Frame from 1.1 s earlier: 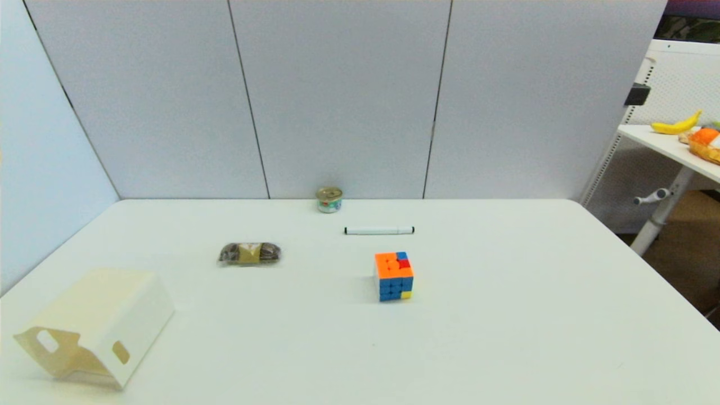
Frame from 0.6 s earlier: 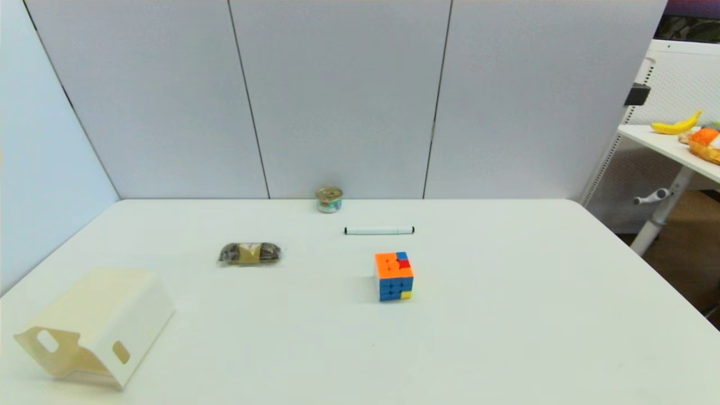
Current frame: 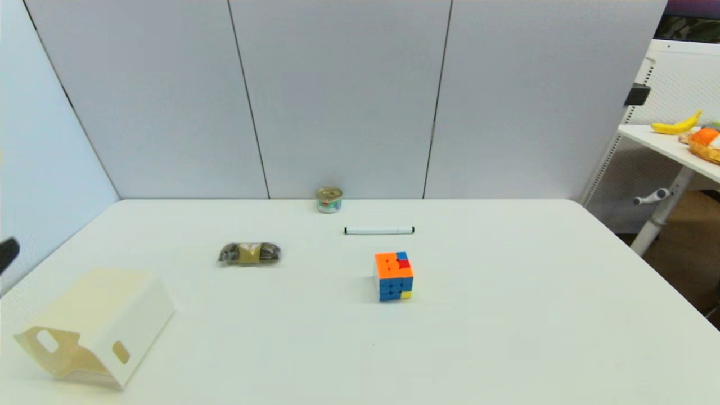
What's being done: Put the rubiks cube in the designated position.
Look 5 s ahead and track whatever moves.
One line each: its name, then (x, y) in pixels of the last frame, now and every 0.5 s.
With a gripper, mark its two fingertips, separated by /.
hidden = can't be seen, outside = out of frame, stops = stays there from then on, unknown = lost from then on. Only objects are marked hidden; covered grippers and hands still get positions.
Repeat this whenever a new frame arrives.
multicolored rubiks cube: (394, 277) (394, 277) (394, 277) (394, 277) (394, 277) (394, 277) (395, 277) (345, 219) (287, 152) (207, 170) (165, 217)
black robot gripper: (16, 240)/(0, 214) (245, 163)/(195, 122) (358, 229)/(324, 181) (383, 257)/(357, 208) (396, 277)/(376, 229) (409, 297)/(395, 251) (404, 292)/(396, 254) (355, 230)/(342, 201) (300, 159)/(281, 139) (220, 173)/(200, 154) (183, 217)/(163, 202)

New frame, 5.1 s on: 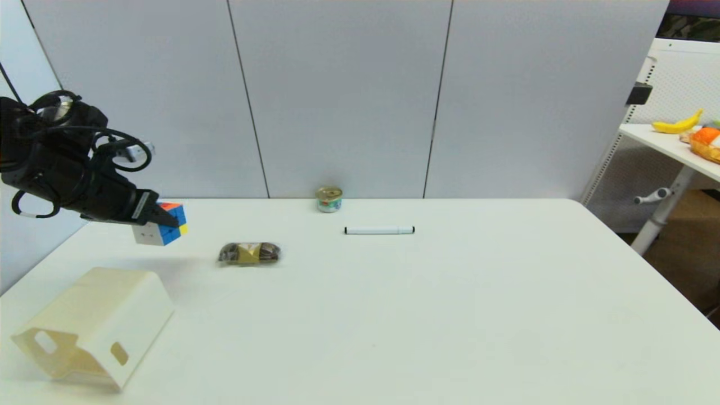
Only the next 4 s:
multicolored rubiks cube: (160, 224) (166, 238) (167, 251) (167, 258) stops
black robot gripper: (179, 223)/(159, 208) (184, 238)/(165, 222) (186, 243)/(163, 221) (182, 228)/(150, 205) (157, 190)/(107, 174) (118, 221)/(60, 216) (79, 331)/(25, 339) (59, 389)/(6, 404) outside

